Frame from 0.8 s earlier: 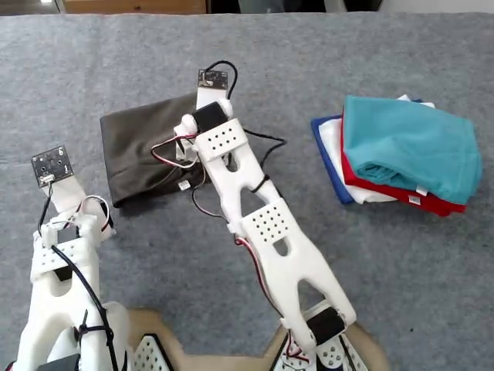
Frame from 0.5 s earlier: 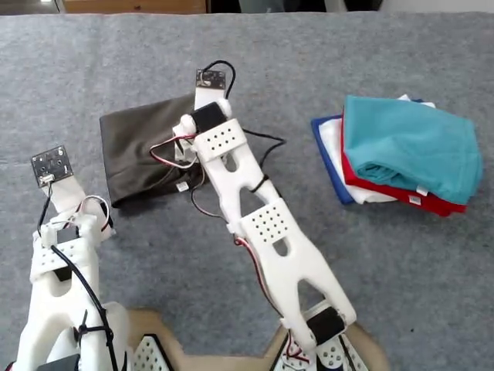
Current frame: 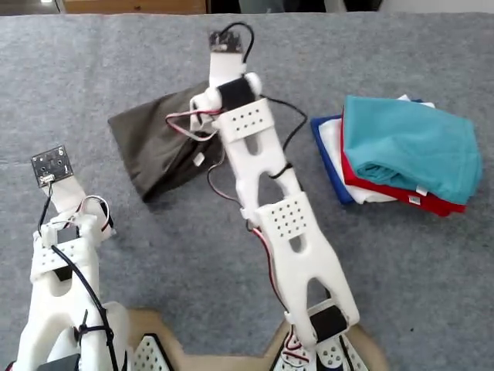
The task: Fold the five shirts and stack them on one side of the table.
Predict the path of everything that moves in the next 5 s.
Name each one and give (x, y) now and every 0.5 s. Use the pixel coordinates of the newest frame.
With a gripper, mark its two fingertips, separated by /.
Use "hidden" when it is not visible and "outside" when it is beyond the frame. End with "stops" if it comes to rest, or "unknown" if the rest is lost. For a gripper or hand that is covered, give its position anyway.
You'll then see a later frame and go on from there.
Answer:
dark olive folded shirt: (178, 139) (266, 128) (382, 114) (413, 138) (413, 153) (424, 166) stops
left gripper: (87, 225)/(93, 222) (87, 225)/(93, 222) (87, 225)/(93, 222) (87, 225)/(93, 222) (88, 224)/(94, 221) (102, 216)/(109, 215) (103, 228)/(110, 228) (105, 236)/(112, 236) stops
right gripper: (223, 125)/(229, 125) (296, 107)/(302, 107) (408, 107)/(414, 109) (466, 147)/(472, 150) (465, 164)/(476, 172) (450, 167)/(462, 174) (370, 201)/(381, 202) (317, 230)/(325, 227) (320, 237)/(326, 237) stops

